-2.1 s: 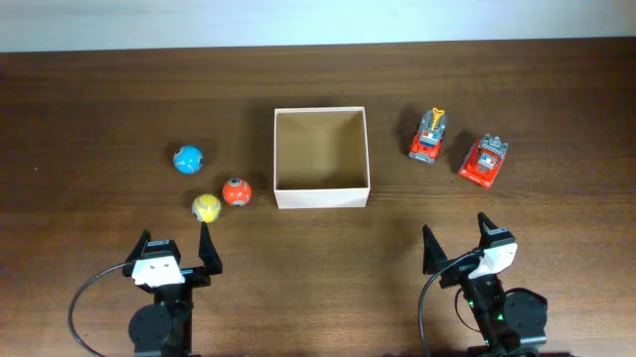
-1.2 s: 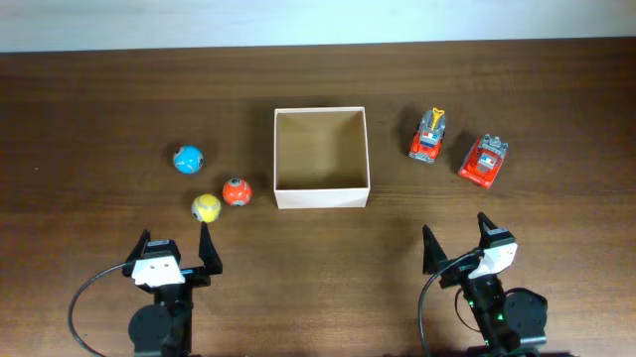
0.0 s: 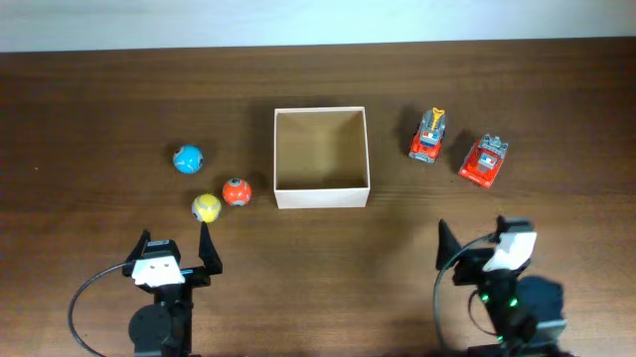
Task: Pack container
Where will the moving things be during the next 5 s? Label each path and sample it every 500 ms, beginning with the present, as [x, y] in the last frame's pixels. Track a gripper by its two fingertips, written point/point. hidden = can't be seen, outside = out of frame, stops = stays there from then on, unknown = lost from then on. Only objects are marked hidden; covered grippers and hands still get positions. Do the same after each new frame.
red toy truck with yellow crane: [428, 136] [428, 136] [428, 136] [428, 136] [428, 136] [429, 136] [432, 133] [436, 126] [441, 118] [402, 106] [323, 108]
robot's right gripper: [443, 221]/[494, 218] [424, 139]/[474, 140] [406, 129]/[449, 138] [412, 117]/[455, 127] [413, 132]/[452, 143] [418, 140]/[445, 149] [418, 142]/[446, 146] [420, 143]/[443, 143] [424, 134]/[448, 134] [394, 89]/[417, 89] [312, 117]/[331, 111]

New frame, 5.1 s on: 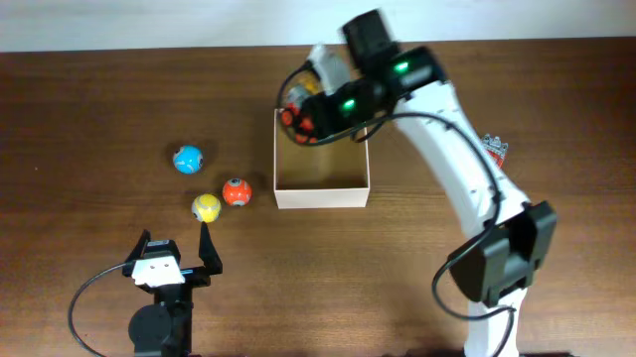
red toy truck with yellow crane: [302, 108] [291, 132] [295, 137] [295, 136] [295, 138] [297, 151] stops
robot's right gripper: [295, 129]/[316, 121] [282, 144]/[308, 138] [283, 142]/[308, 138] [284, 137]/[309, 134] [282, 140]/[311, 136] [278, 139]/[314, 133] [306, 136]/[320, 133] [312, 133]/[326, 131] [313, 140]/[326, 137] [311, 143]/[324, 140] [308, 142]/[322, 140]

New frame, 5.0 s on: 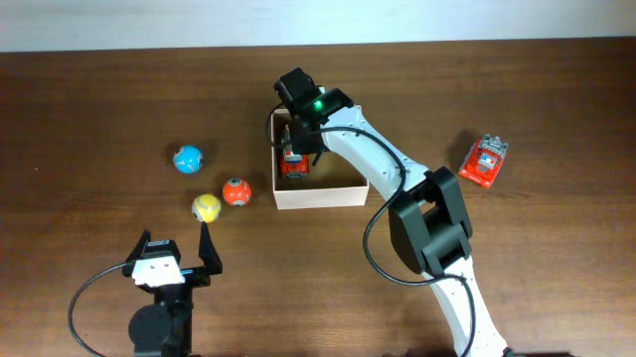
robot's right gripper: [308, 142]/[322, 140] [316, 132]/[338, 128] [368, 89]/[412, 89] [481, 82]/[529, 96] [474, 141]/[512, 160] [465, 150]/[499, 171] [455, 165]/[490, 181] [457, 164]/[493, 177] [465, 158]/[501, 171] [467, 155]/[501, 165] [466, 156]/[502, 164]

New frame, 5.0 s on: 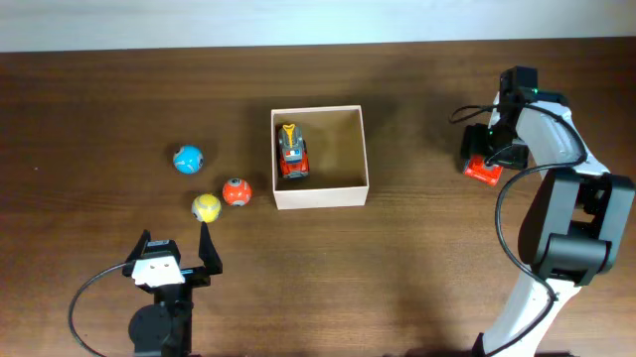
red toy truck with grey rear: [488, 159] [488, 159] [488, 159] [490, 159] [455, 143] [410, 123] [369, 109] [343, 120] [327, 130] [327, 136] [327, 141]
robot's right gripper: [466, 156]/[502, 164] [466, 155]/[502, 163] [468, 160]/[503, 168] [473, 161]/[500, 167] [475, 146]/[502, 152] [437, 108]/[459, 113] [335, 118]/[355, 114] [303, 134]/[331, 127] [311, 138]/[339, 132] [310, 146]/[337, 140] [302, 143]/[339, 135]

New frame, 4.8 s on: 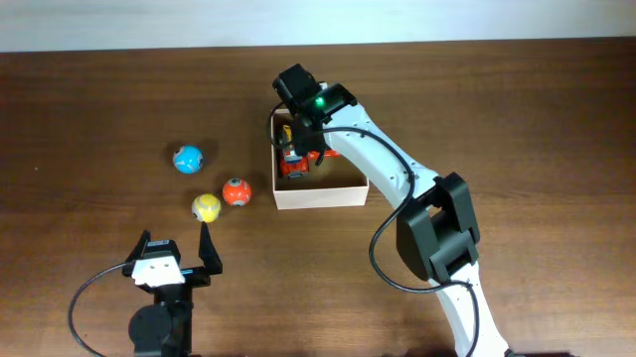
robot's right gripper: [306, 142]/[334, 136] [303, 144]/[340, 136] [317, 130]/[335, 126] [334, 140]/[336, 140] [343, 136]/[343, 136] [345, 142]/[345, 142] [354, 140]/[354, 140] [348, 139]/[348, 139] [340, 138]/[340, 138] [336, 135]/[336, 135] [341, 138]/[348, 137]

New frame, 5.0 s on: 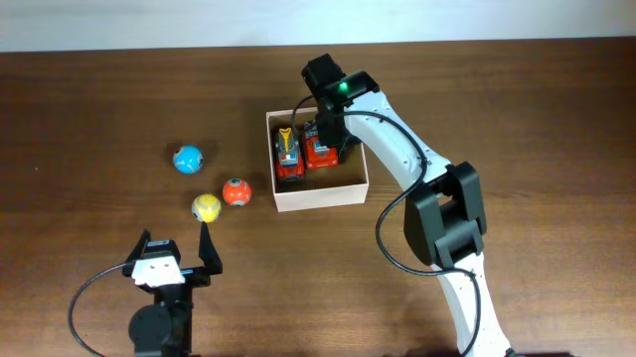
red toy truck with grey rear: [319, 144] [323, 144] [326, 143] [330, 142] stops
robot's left gripper: [150, 231]/[203, 224] [150, 231]/[203, 224] [150, 231]/[203, 224] [150, 231]/[203, 224] [150, 231]/[203, 224] [148, 229]/[201, 222] [158, 203]/[216, 211] [164, 145]/[217, 155] [188, 134]/[234, 141] [171, 152]/[217, 148] [168, 166]/[213, 161]
robot's right gripper: [341, 138]/[348, 137] [350, 137]/[356, 137] [350, 134]/[363, 134] [351, 90]/[378, 90] [478, 63]/[526, 86] [519, 67]/[563, 97] stops

